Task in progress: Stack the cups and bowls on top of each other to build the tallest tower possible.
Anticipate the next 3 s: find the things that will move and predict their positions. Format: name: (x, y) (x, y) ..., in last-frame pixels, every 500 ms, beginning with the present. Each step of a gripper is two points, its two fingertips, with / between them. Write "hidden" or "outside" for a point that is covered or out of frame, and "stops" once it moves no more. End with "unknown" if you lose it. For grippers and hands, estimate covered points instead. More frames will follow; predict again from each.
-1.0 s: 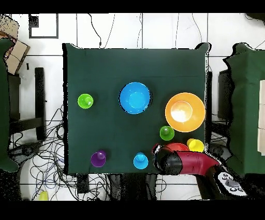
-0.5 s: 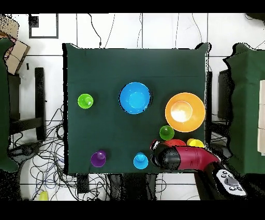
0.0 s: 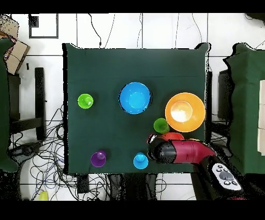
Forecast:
red bowl: (171, 148) (164, 144) (165, 149) (170, 151) (172, 148) (172, 143) (171, 138)
green cup: (161, 126) (156, 118) (155, 119) (155, 119) (155, 119) (155, 119) hidden
gripper: (158, 139)/(158, 139) (153, 137)/(153, 137) (154, 140)/(154, 140) (157, 143)/(157, 143) (159, 140)/(159, 140) (159, 133)/(159, 133) (158, 128)/(158, 128)

